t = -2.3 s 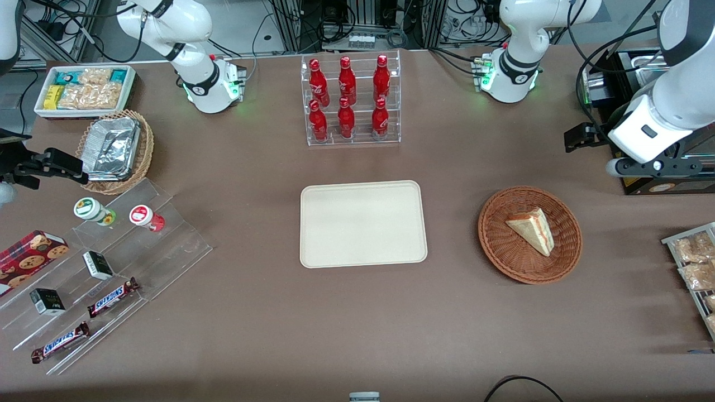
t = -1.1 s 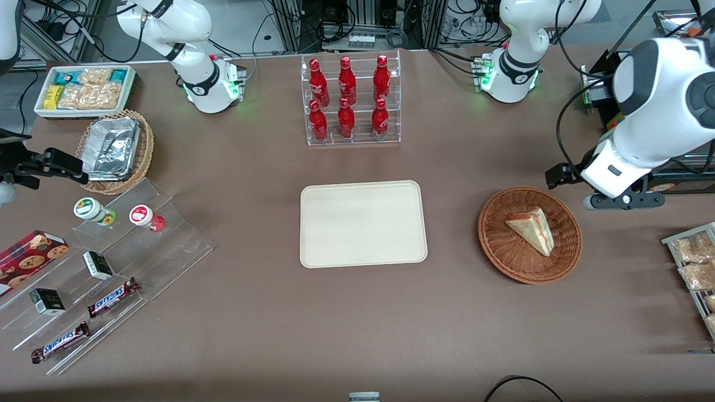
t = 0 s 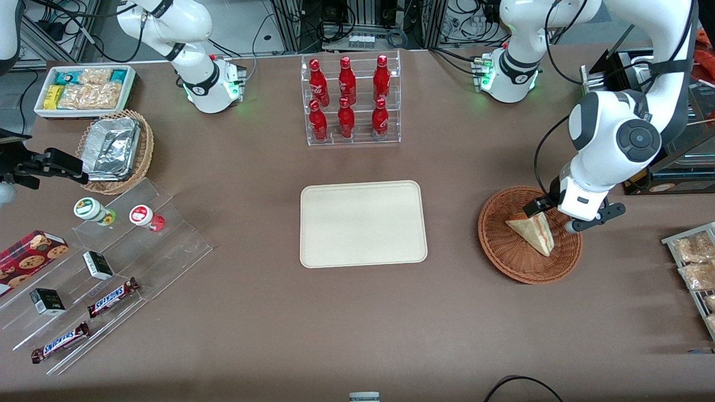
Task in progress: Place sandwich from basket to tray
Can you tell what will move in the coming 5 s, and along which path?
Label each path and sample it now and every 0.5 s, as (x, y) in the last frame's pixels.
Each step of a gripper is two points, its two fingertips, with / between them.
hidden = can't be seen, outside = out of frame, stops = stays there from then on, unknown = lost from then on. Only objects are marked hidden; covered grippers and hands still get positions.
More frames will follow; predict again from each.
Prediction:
triangular sandwich: (533, 230) (533, 230) (533, 230) (533, 230) (533, 230) (534, 229) (530, 226) (491, 222) (442, 222) (401, 221) (376, 221)
gripper: (530, 214)/(559, 202) (531, 223)/(554, 204) (531, 226)/(552, 207) (527, 230)/(548, 211) (528, 229)/(542, 215) (532, 224)/(537, 218) (531, 217)/(535, 214) (492, 210)/(497, 207) (437, 202)/(443, 201) (398, 200)/(403, 199) (370, 203)/(375, 203)

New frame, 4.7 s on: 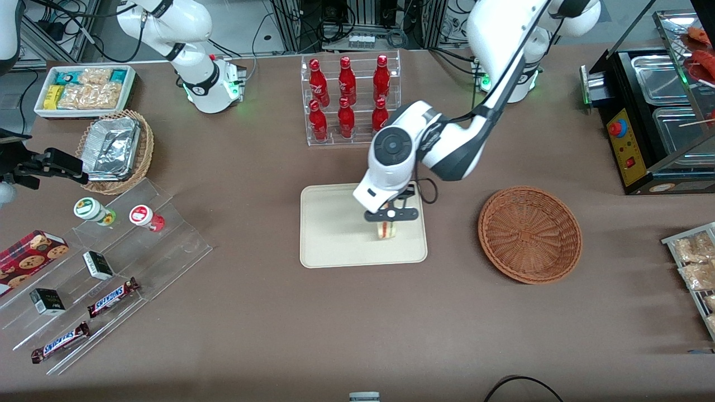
triangular sandwich: (385, 220) (370, 222) stops
gripper: (385, 201)/(390, 201) (366, 205)/(371, 205) (366, 210)/(371, 210) (366, 213)/(371, 213) (357, 214)/(377, 212) (349, 215)/(379, 212) (360, 209)/(394, 210) (418, 213)/(454, 214) (473, 209)/(510, 212) (512, 191)/(550, 193) (539, 173)/(578, 172)

